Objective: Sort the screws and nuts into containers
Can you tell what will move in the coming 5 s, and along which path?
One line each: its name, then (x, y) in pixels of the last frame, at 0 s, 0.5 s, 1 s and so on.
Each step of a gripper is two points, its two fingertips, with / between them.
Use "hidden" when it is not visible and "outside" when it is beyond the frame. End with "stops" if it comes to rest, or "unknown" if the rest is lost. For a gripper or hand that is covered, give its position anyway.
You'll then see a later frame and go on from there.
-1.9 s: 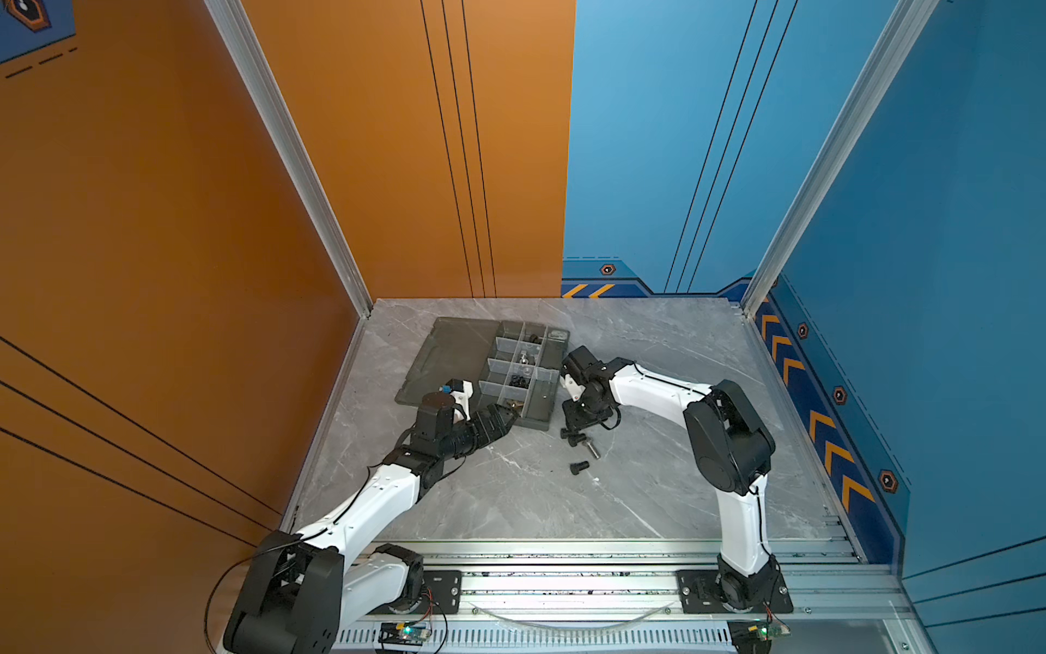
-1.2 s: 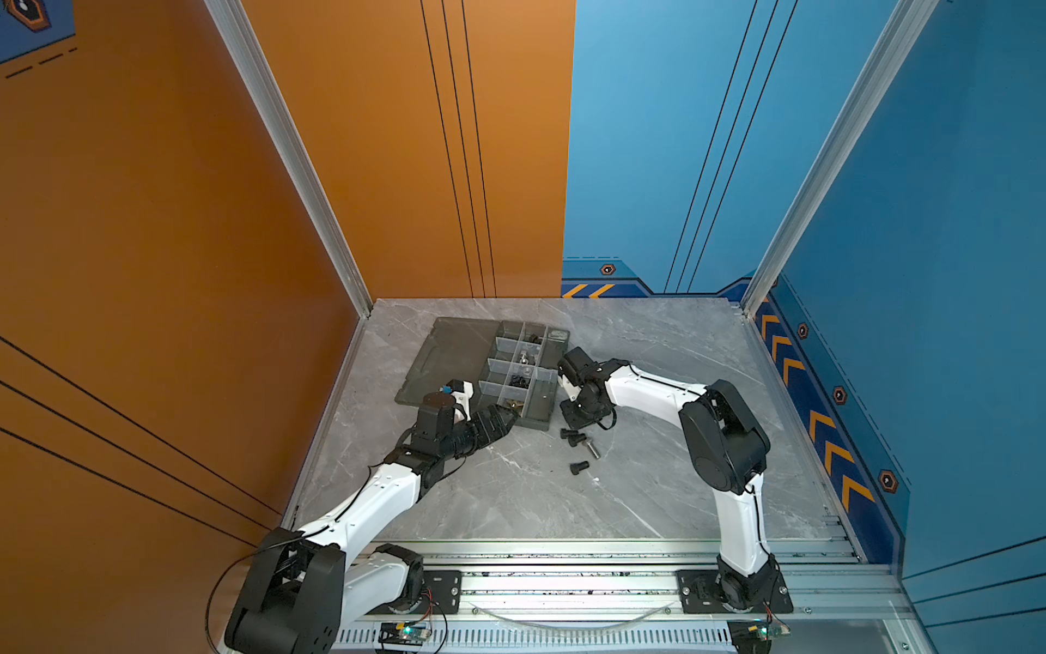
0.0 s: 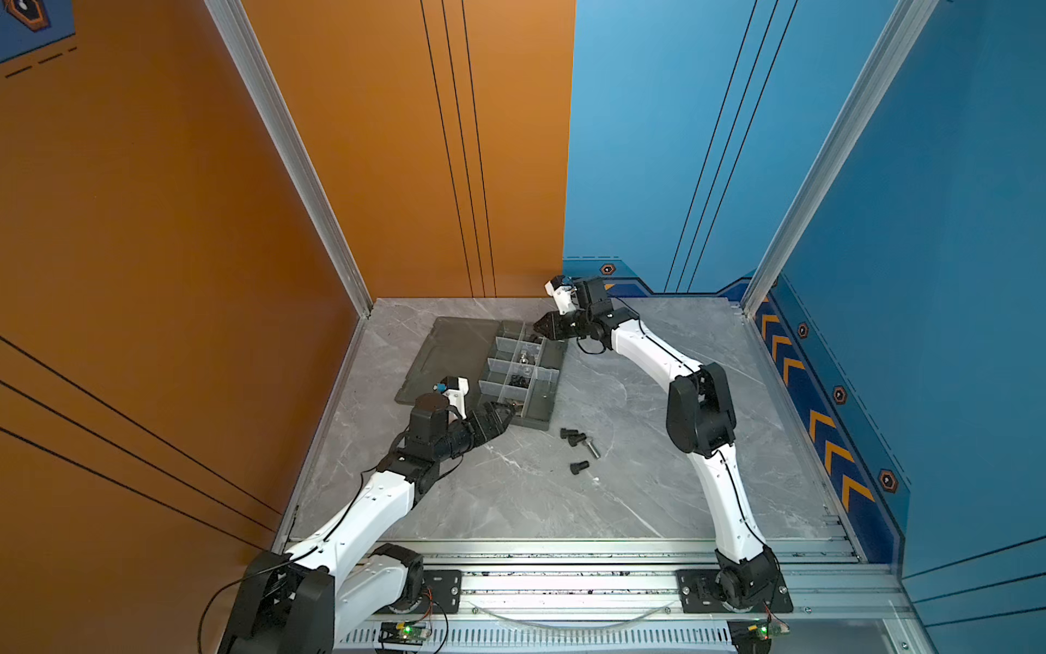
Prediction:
robot's right gripper: (535, 327)/(541, 326) (533, 327)/(538, 327) (533, 332)/(538, 332) (533, 332)/(538, 332) (532, 331)/(540, 331) (545, 333)/(556, 333) (573, 365)/(586, 362) (580, 427)/(593, 416) (565, 439)/(576, 425) (562, 440)/(572, 426) (555, 441)/(561, 431)

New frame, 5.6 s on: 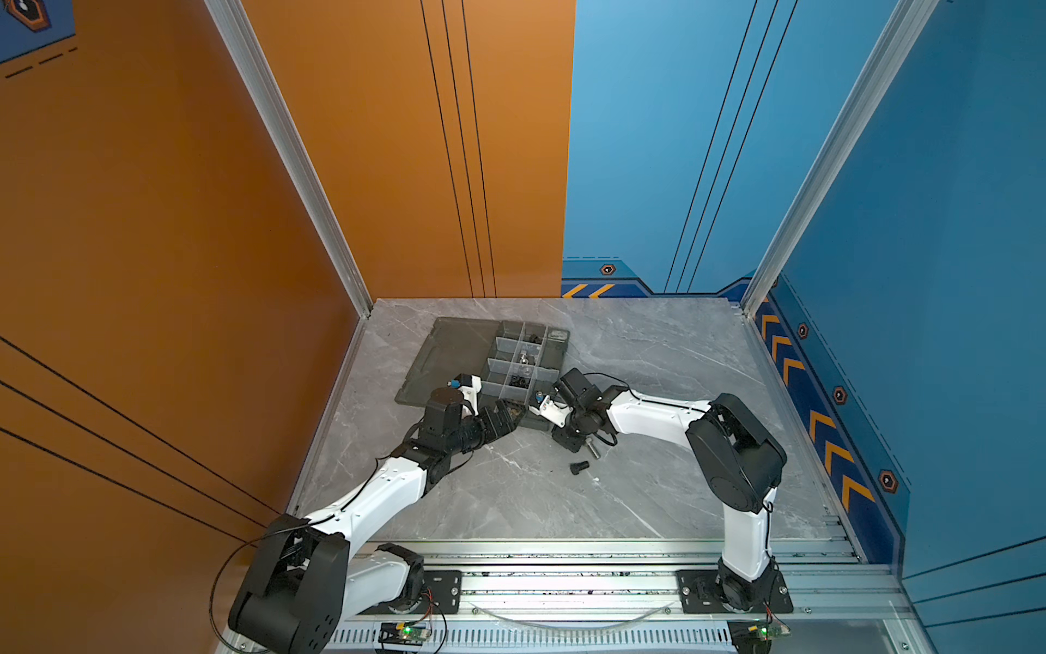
robot's right gripper: (557, 439)/(561, 431) (559, 440)/(565, 430) (560, 440)/(565, 432) (564, 439)/(568, 432) (565, 408)/(566, 407) (553, 400)/(557, 395) (572, 426)/(584, 417) (570, 440)/(580, 435) stops

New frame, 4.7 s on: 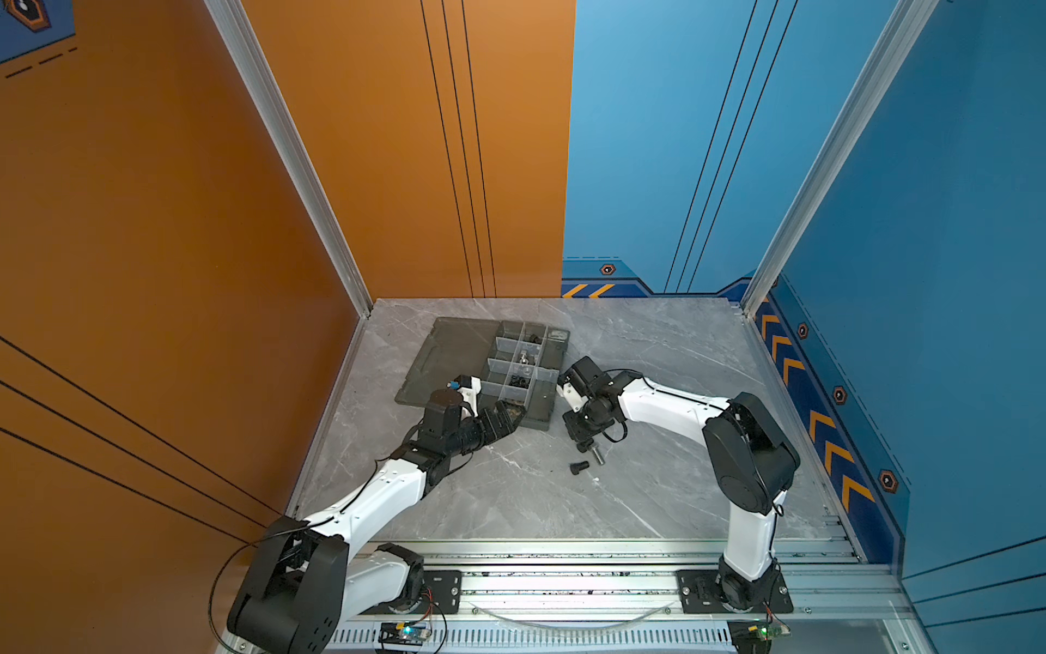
black bolt: hidden hidden (575, 433) (569, 416) (559, 399) (543, 400) (539, 415) stops
robot's right gripper: (570, 434)/(577, 431) (570, 432)/(574, 430) (570, 431)/(573, 430) (570, 427)/(572, 426) (555, 382)/(557, 381) (542, 387)/(542, 387) (547, 389)/(552, 387) (569, 443)/(584, 437) (571, 472)/(584, 458) stops

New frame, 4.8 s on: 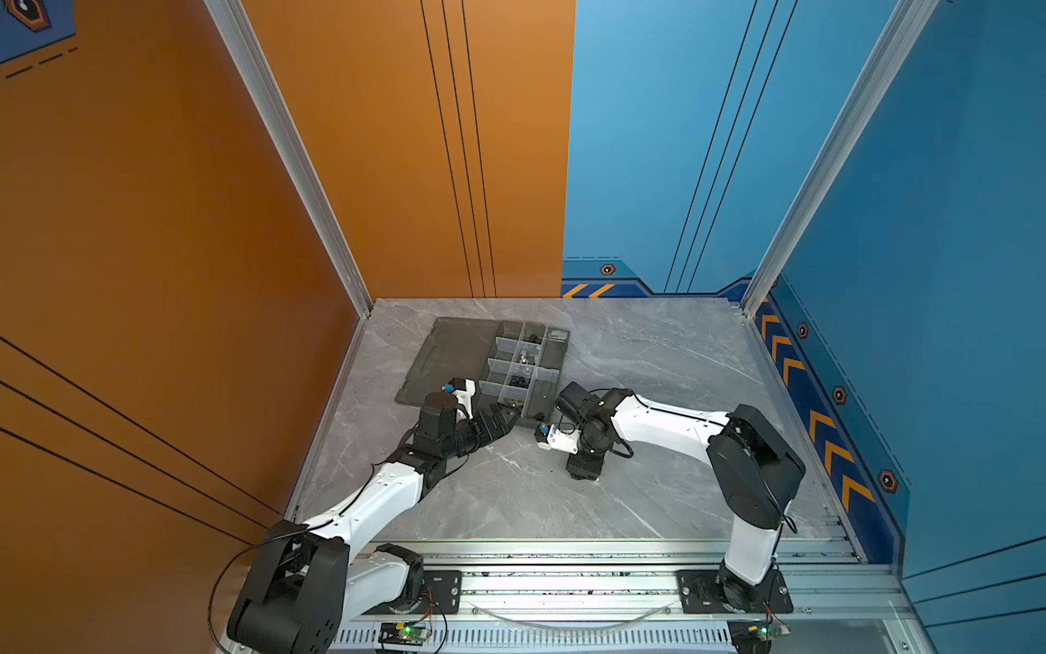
black bolt: hidden (579, 468) (568, 444) (558, 421) (547, 397) (546, 402) stops
robot's left gripper: (495, 426)/(520, 412) (495, 426)/(520, 411) (495, 426)/(520, 411) (495, 426)/(520, 411) (494, 425)/(518, 411) (494, 425)/(518, 411) (494, 425)/(518, 411) (493, 424)/(518, 410) (494, 426)/(519, 412) (508, 439)/(537, 432) (518, 447)/(551, 449)
robot's right gripper: (575, 478)/(580, 458) (574, 476)/(577, 464) (573, 473)/(576, 464) (556, 416)/(559, 409) (534, 397)/(539, 392) (532, 404)/(536, 399) (532, 405)/(541, 395) (566, 416)/(576, 400) (583, 460)/(591, 443) (577, 482)/(586, 468) (591, 472)/(602, 462)

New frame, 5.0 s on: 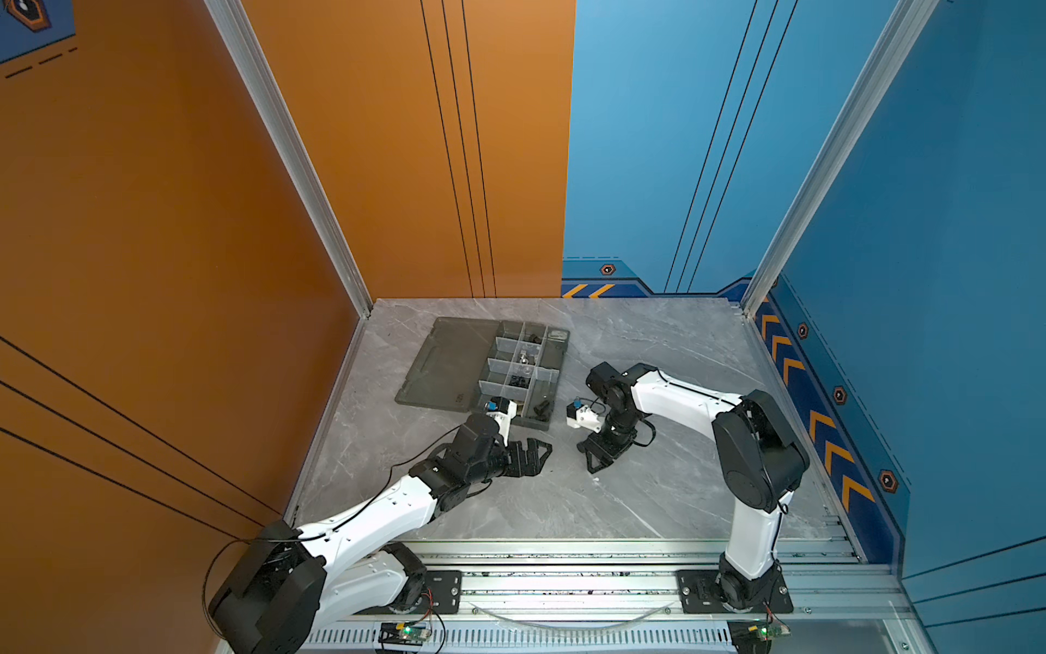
robot's left gripper: (518, 447)/(551, 449) (529, 450)/(565, 459) (560, 442)/(595, 457) (559, 444)/(591, 463) (557, 442)/(589, 462) (555, 444)/(587, 464) (556, 443)/(588, 464) (566, 438)/(597, 457) (571, 439)/(592, 453) (575, 441)/(590, 452) (582, 443)/(591, 450)
robot's right gripper: (591, 472)/(602, 462) (601, 451)/(615, 441) (614, 433)/(630, 426) (615, 430)/(631, 424) (603, 442)/(618, 434) (594, 460)/(609, 450) (601, 454)/(617, 444) (608, 441)/(625, 434) (615, 434)/(632, 430) stops

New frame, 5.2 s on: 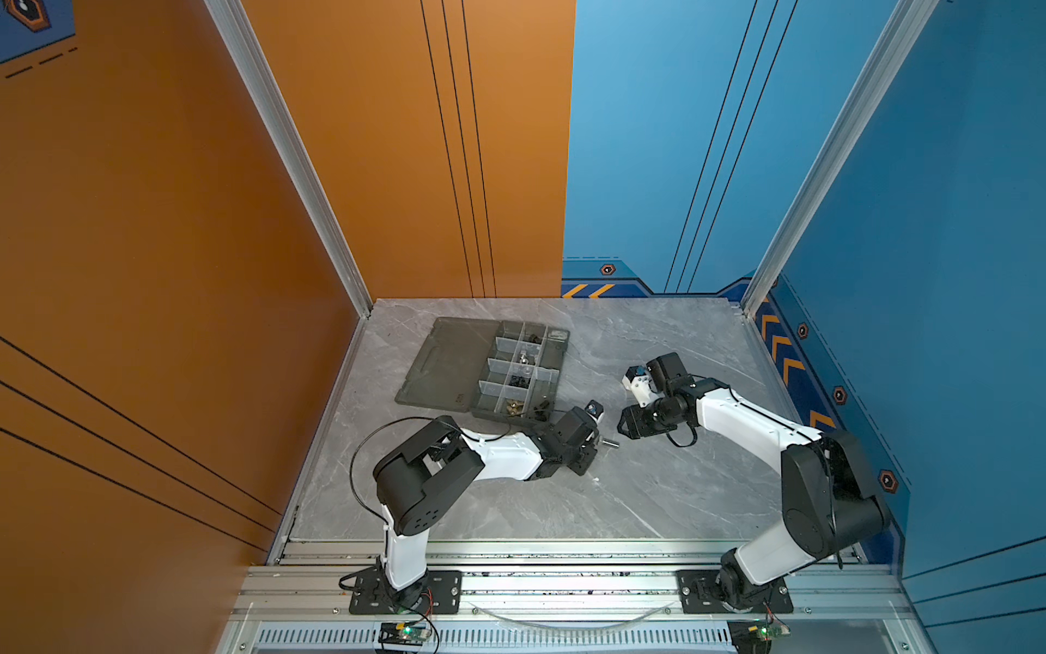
silver bolt: (606, 441) (606, 441) (606, 441) (606, 441) hidden hidden hidden (606, 441) (594, 410) (574, 358) (559, 343)
robot's left gripper: (582, 443)/(591, 450) (571, 412)/(581, 417) (537, 397)/(547, 400) (535, 402)/(545, 405) (529, 391)/(556, 398) (502, 392)/(539, 398) (486, 405)/(525, 408) stops
robot's right gripper: (619, 430)/(636, 426) (619, 430)/(636, 426) (613, 438)/(630, 434) (610, 440)/(627, 434) (601, 444)/(616, 431) (594, 443)/(607, 428) (594, 446)/(605, 433) (597, 442)/(602, 436) (589, 405)/(595, 401) (567, 349)/(573, 346) (554, 335)/(560, 334)

